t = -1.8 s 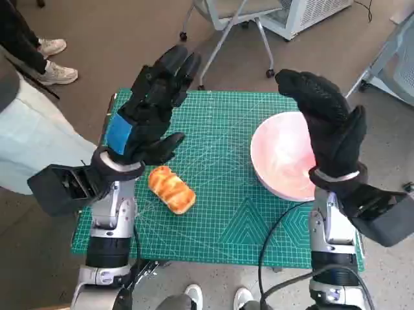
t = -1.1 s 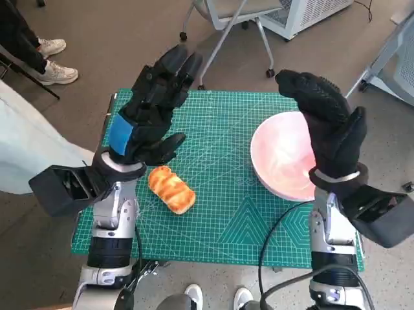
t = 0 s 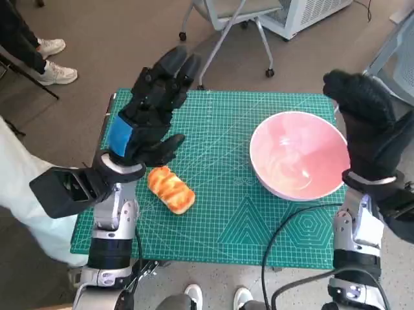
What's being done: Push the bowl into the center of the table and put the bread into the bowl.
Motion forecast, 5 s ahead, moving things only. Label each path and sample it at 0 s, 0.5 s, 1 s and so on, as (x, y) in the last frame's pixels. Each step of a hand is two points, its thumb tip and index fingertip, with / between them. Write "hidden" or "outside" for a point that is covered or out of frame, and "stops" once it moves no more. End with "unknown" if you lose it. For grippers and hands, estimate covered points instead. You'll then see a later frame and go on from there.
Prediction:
pink bowl: (300, 156) (300, 156) (300, 156) (294, 157) (286, 158) (271, 157) (254, 154) (237, 152) stops
hand on the left: (182, 137)/(197, 57) (181, 136)/(195, 57) (179, 135)/(192, 57) (177, 135)/(189, 57) (174, 136)/(186, 58) (172, 136)/(182, 59) (168, 135)/(177, 60) (166, 134)/(175, 59) (163, 136)/(171, 62) (168, 137)/(176, 63) (176, 135)/(187, 58)
hand on the right: (413, 111)/(326, 79) (413, 123)/(360, 99) (413, 136)/(394, 119) (398, 134)/(378, 122) (377, 129)/(350, 120) (357, 121)/(327, 114) (343, 113)/(312, 106) (329, 103)/(298, 97) (346, 96)/(313, 87) (370, 85)/(329, 66) (371, 103)/(302, 73)

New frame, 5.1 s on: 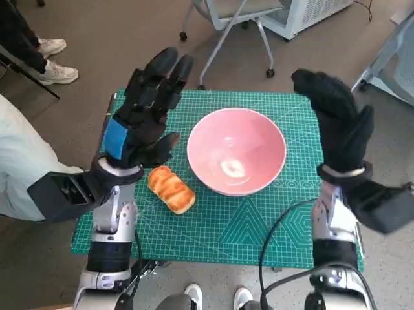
hand on the left: (178, 135)/(190, 57) (179, 133)/(193, 53) (172, 142)/(192, 64) (154, 166)/(184, 99) (136, 189)/(177, 134) (134, 202)/(178, 156) (141, 206)/(184, 167) (148, 202)/(191, 168) (153, 202)/(196, 175) (157, 197)/(196, 179) (152, 200)/(185, 189)
hand on the right: (369, 108)/(295, 76) (363, 109)/(287, 80) (361, 111)/(284, 82) (365, 111)/(288, 82) (370, 112)/(292, 81) (372, 111)/(293, 81) (372, 111)/(293, 81) (373, 112)/(295, 83) stops

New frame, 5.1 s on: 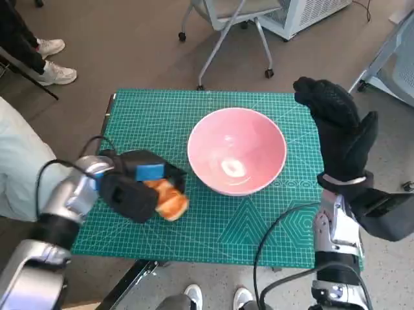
long striped bread: (164, 196) (167, 170) (191, 147) (239, 143) (246, 147) (239, 154) (225, 161) (226, 162) stops
hand on the left: (150, 201)/(182, 191) (153, 179)/(187, 159) (176, 159)/(213, 134) (221, 154)/(261, 133) (231, 156)/(269, 139) (227, 157)/(268, 137) (219, 155)/(267, 119) (173, 154)/(220, 108) (126, 158)/(164, 104) (111, 172)/(145, 119) (116, 180)/(145, 133)
hand on the right: (375, 113)/(296, 84) (375, 113)/(297, 84) (375, 115)/(298, 86) (377, 116)/(300, 87) (382, 119)/(305, 88) (383, 123)/(307, 90) (378, 122)/(304, 92) (375, 122)/(301, 92) (372, 121)/(298, 93) (372, 119)/(296, 91) (371, 118)/(295, 91)

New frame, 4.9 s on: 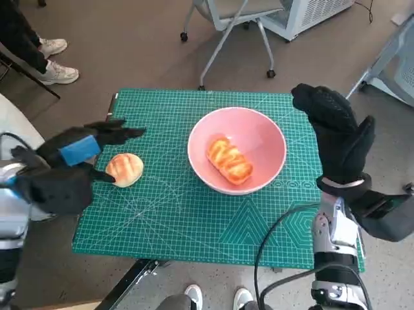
round bread bun: (125, 170) (125, 170) (125, 170) (124, 166) (124, 168) (146, 138) (188, 124) (237, 129) (246, 144) (245, 136) (254, 143)
hand on the left: (115, 180)/(144, 132) (121, 184)/(149, 140) (122, 186)/(147, 150) (122, 182)/(145, 153) (122, 184)/(144, 161) (142, 157)/(170, 130) (184, 144)/(217, 118) (227, 147)/(266, 127) (237, 157)/(283, 126) (238, 156)/(287, 119) (227, 154)/(272, 104)
hand on the right: (371, 118)/(294, 90) (374, 119)/(297, 91) (376, 120)/(299, 92) (378, 121)/(301, 92) (380, 121)/(303, 92) (377, 121)/(301, 94) (376, 121)/(299, 94) (378, 121)/(301, 94) (386, 123)/(307, 93) (384, 123)/(306, 94) (377, 123)/(300, 95)

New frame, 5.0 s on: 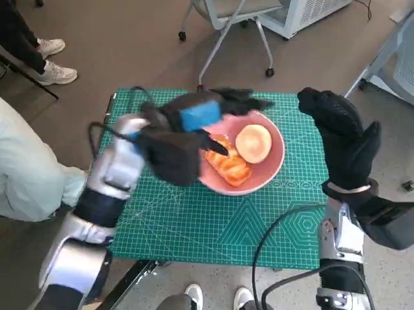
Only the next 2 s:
hand on the left: (227, 154)/(272, 104) (221, 134)/(226, 48) (197, 125)/(205, 44) (186, 122)/(198, 41) (181, 124)/(194, 40)
hand on the right: (377, 123)/(300, 95) (376, 114)/(294, 85) (376, 100)/(289, 67) (374, 91)/(286, 60) (371, 87)/(284, 59)

